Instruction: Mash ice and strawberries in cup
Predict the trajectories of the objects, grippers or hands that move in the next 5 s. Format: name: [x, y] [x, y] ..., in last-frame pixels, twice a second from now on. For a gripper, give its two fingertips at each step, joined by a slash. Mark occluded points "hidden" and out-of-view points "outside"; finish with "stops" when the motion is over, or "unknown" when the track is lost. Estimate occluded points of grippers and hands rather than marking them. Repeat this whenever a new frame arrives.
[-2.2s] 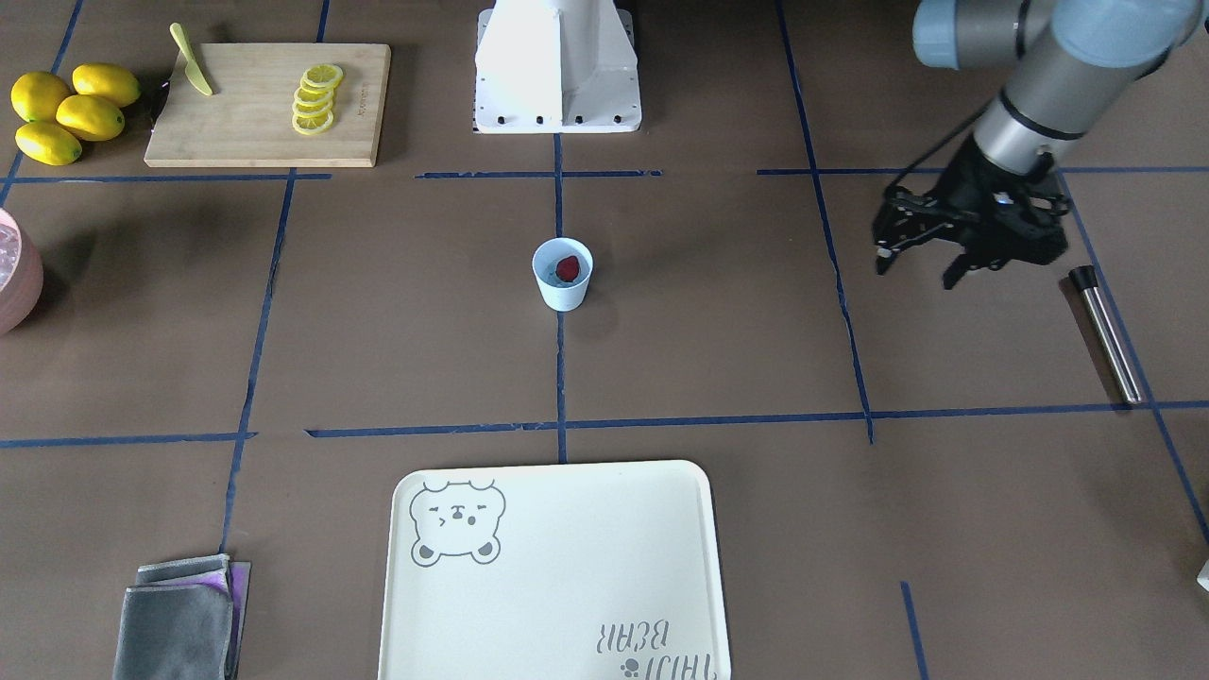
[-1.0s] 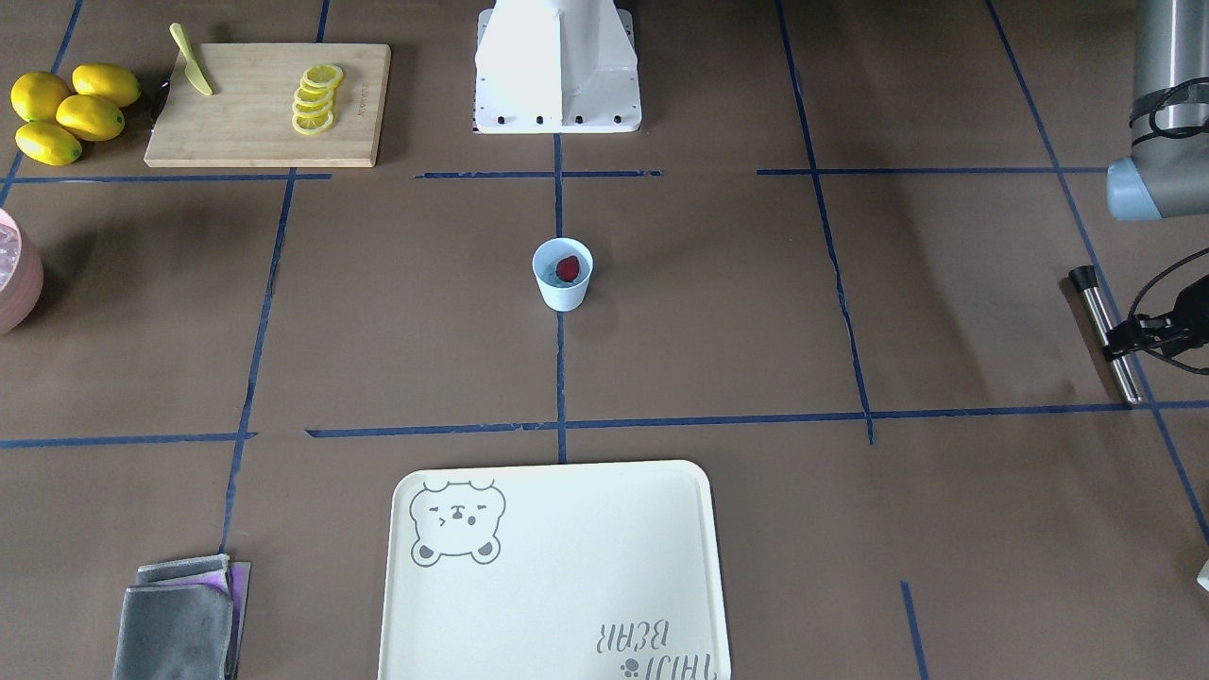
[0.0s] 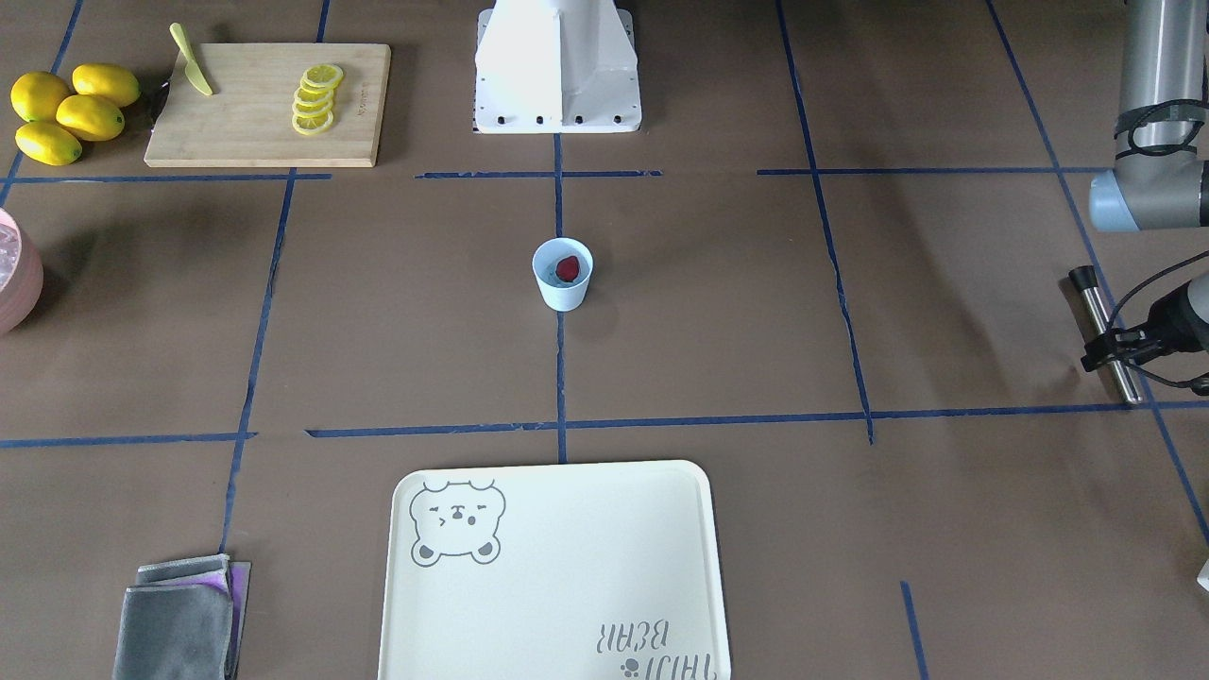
steel muddler with black tip: [1107, 334] [1085, 333] [1064, 332] [1013, 324] [857, 292] [746, 268] [635, 243] [527, 219] [531, 229] [536, 239] [540, 249]
robot's left gripper: [1133, 359]/[1084, 365] [1122, 363]/[1087, 366] [1088, 368]/[1071, 369] [1042, 370]/[1025, 369] [845, 334]/[826, 324] [578, 236]/[559, 217] [503, 220]/[485, 202] [512, 230]/[492, 214] [514, 236]/[495, 222] [519, 240]/[500, 226] [527, 260]/[510, 247]

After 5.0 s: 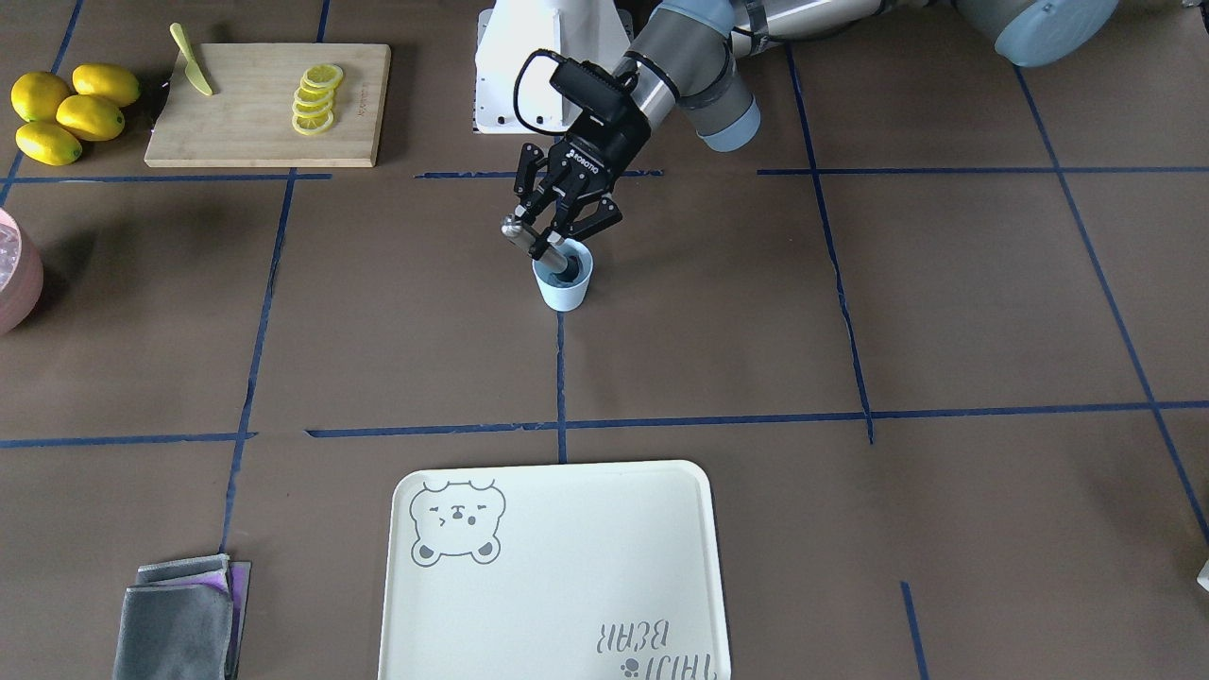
steel muddler with black tip: [540, 249] [534, 237] [528, 228] [527, 227] [678, 260] [839, 296] [958, 315] [1018, 311] [1077, 306] [1085, 306] [1088, 306]
robot's left gripper: [528, 261]/[510, 247] [532, 265]/[514, 252] [510, 230]/[492, 215] [521, 241]/[500, 228] [607, 274]/[583, 266] [806, 329]/[780, 324] [994, 334]/[967, 332] [1077, 321]/[1053, 322] [1103, 355]/[1083, 357] [1101, 350]/[1082, 352] [1104, 340]/[1085, 342]

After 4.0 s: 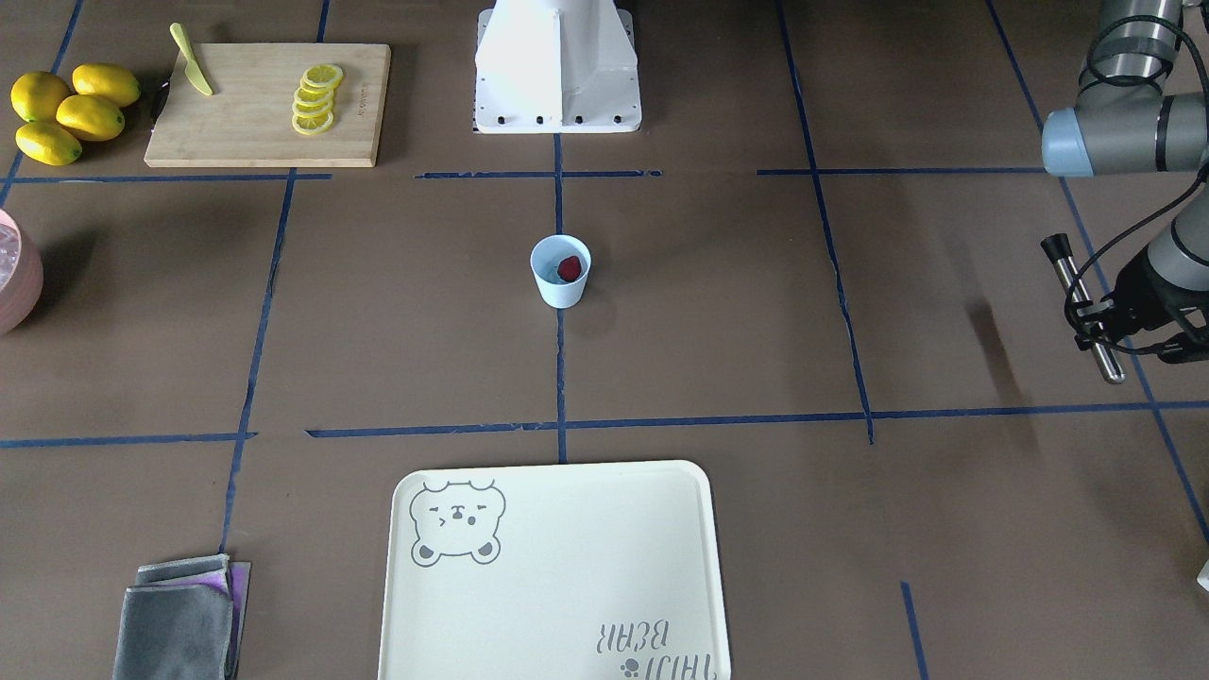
robot's left gripper: [1103, 357]/[1083, 359] [1101, 348]/[1083, 350] [1104, 340]/[1085, 341] [1105, 339]/[1086, 340] [1106, 337]/[1086, 339] [1109, 337]/[1083, 338] [1126, 334]/[1067, 336] [1161, 323]/[1100, 319] outside outside outside

